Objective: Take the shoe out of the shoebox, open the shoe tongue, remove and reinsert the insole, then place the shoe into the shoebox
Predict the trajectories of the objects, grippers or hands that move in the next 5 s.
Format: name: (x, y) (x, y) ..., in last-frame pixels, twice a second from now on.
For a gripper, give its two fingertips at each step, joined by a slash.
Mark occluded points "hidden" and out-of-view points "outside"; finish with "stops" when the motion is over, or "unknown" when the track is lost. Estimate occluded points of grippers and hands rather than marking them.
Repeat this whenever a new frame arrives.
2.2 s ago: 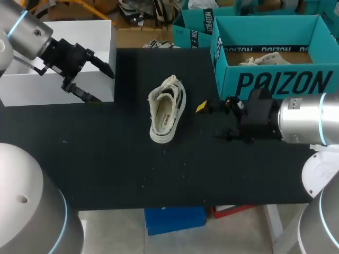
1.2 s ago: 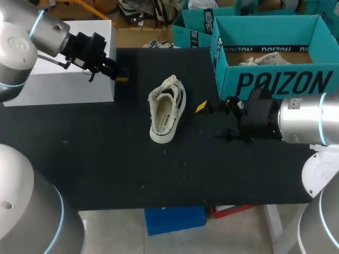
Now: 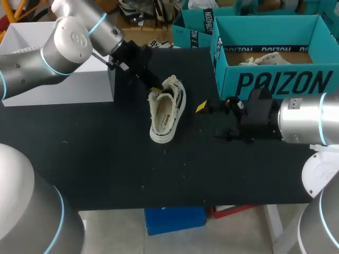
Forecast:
robot's left gripper: (162, 90)/(162, 90) (164, 101)/(164, 101) (157, 96)/(157, 96) (167, 92)/(167, 92) (166, 101)/(166, 101) (157, 84)/(157, 84) (135, 72)/(135, 72) (125, 69)/(120, 80) (127, 66)/(118, 84) stops
robot's right gripper: (198, 111)/(212, 131) (198, 111)/(212, 131) (198, 111)/(212, 131) (198, 111)/(212, 131) (198, 111)/(212, 131) (198, 111)/(212, 131) (198, 111)/(212, 131) (198, 111)/(212, 131) (198, 111)/(212, 131) (197, 112)/(211, 132) (191, 112)/(211, 128)

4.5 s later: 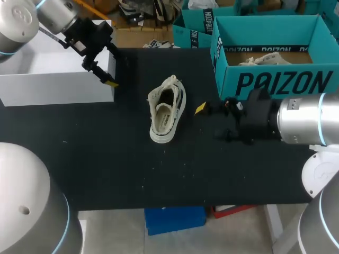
robot's right gripper: (197, 112)/(211, 132) (191, 112)/(211, 128) (189, 104)/(215, 112) (174, 96)/(200, 97) (167, 102)/(193, 99) (174, 103)/(192, 101) (175, 104)/(191, 103) (174, 108)/(190, 107) (175, 113)/(182, 112) (179, 112)/(179, 112) (179, 108)/(179, 108)

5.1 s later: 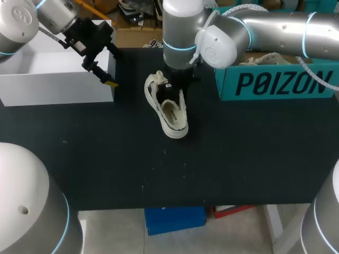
black and cream canvas sneaker: (167, 104) (182, 69) (222, 25) (234, 23) (252, 14) (265, 12) (269, 18) (269, 29) (263, 44) (262, 50) (263, 51)
robot's right gripper: (178, 102)/(178, 102) (192, 62)/(192, 62) (228, 18)/(228, 17) (232, 17)/(232, 16) (241, 12)/(240, 12) outside (277, 6)/(277, 6) (268, 22)/(268, 22) (261, 38)/(260, 38) (258, 47)/(258, 47) (261, 45)/(261, 44)

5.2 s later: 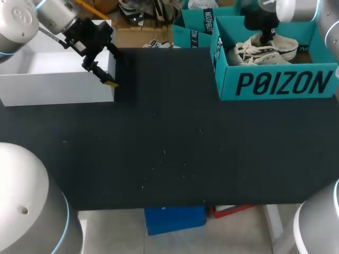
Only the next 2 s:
robot's right gripper: (260, 45)/(260, 44) (258, 47)/(258, 46) (264, 46)/(260, 32) (267, 28)/(265, 20) (251, 7)/(251, 7)

